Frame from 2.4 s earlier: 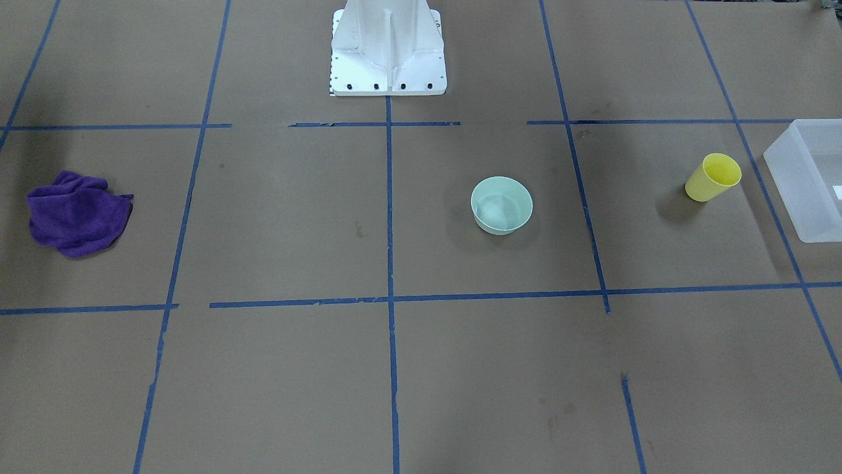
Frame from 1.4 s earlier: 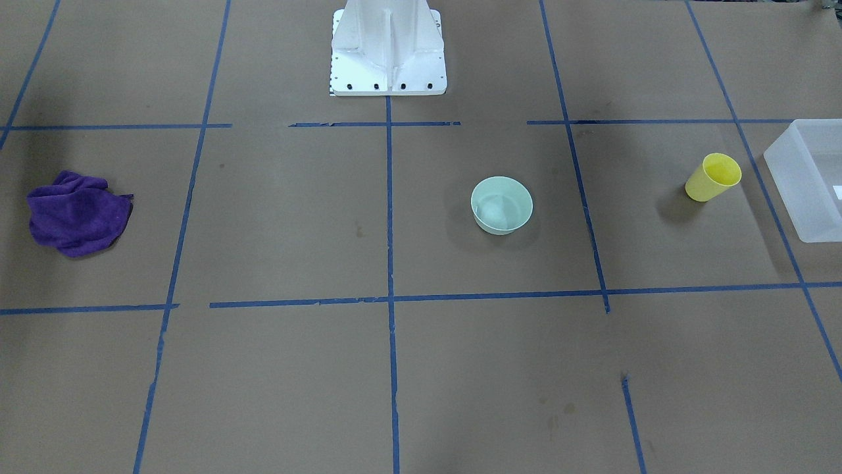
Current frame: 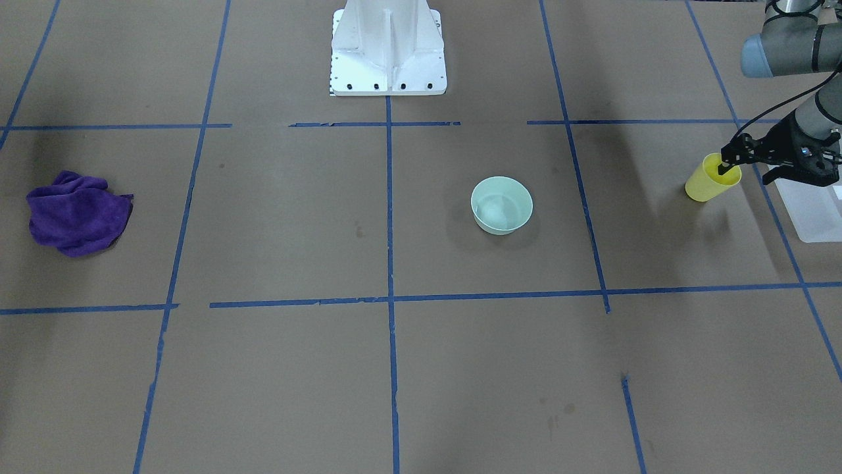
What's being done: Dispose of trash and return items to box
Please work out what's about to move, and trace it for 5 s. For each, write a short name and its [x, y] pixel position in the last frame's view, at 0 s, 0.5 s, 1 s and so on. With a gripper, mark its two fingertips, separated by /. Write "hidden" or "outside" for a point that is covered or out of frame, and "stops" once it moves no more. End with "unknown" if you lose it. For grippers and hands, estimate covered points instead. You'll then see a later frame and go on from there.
yellow cup: [713, 178] [723, 176] [734, 175] [739, 174] hidden hidden hidden [839, 178] [839, 185] stops
robot's left gripper: [762, 181]/[720, 171] [737, 183]/[707, 175] [720, 182]/[718, 181] [820, 185]/[818, 184] outside outside outside outside outside outside/[830, 188] [763, 199]/[721, 190]
robot's right gripper: outside outside outside outside outside outside [21, 198]/outside [34, 196]/outside [50, 199]/outside [61, 204]/[12, 208] [76, 207]/[31, 209]

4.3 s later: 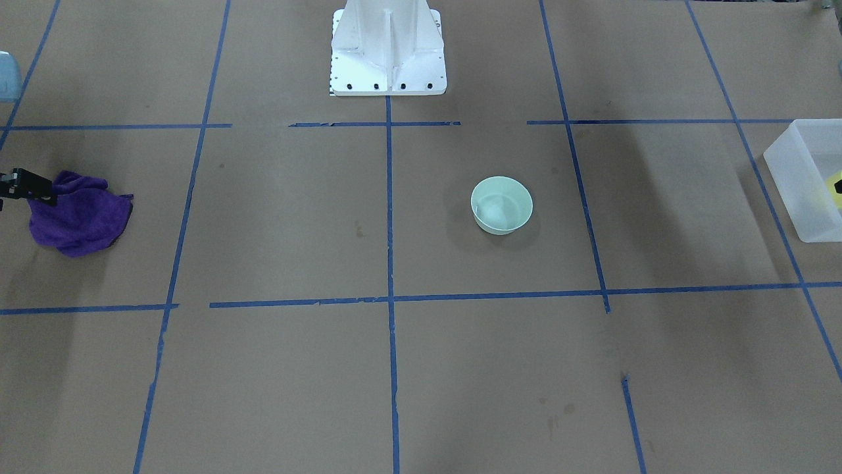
pale green bowl: [501, 205] [501, 205] [501, 205] [501, 205] [501, 205] [494, 203] [558, 200] [634, 196] hidden hidden hidden
purple cloth: [79, 215] [79, 215] [56, 214] [29, 213] [3, 212] hidden hidden hidden hidden hidden hidden
robot's left gripper: outside/[838, 190] [823, 201]/[778, 191] [679, 192]/[639, 186] [564, 188]/[525, 191] [535, 199]/[502, 204] [517, 204]/[513, 205] [540, 200]/[538, 200] [652, 206]/[650, 206] [796, 196]/[793, 196] outside outside
robot's right gripper: [56, 202]/[6, 206] [72, 205]/[24, 209] [72, 208]/[46, 209] [30, 201]/[28, 201] outside outside outside outside outside outside outside

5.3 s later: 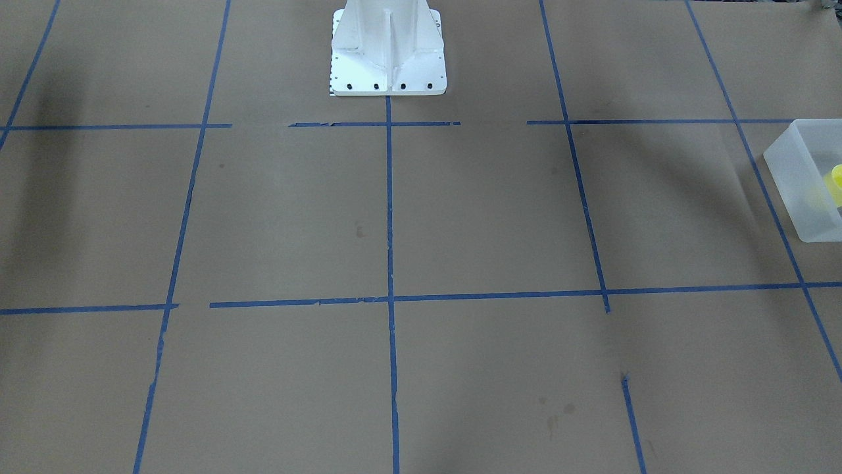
robot's left gripper: outside outside outside outside outside outside/[804, 138] outside/[821, 140] outside outside stops

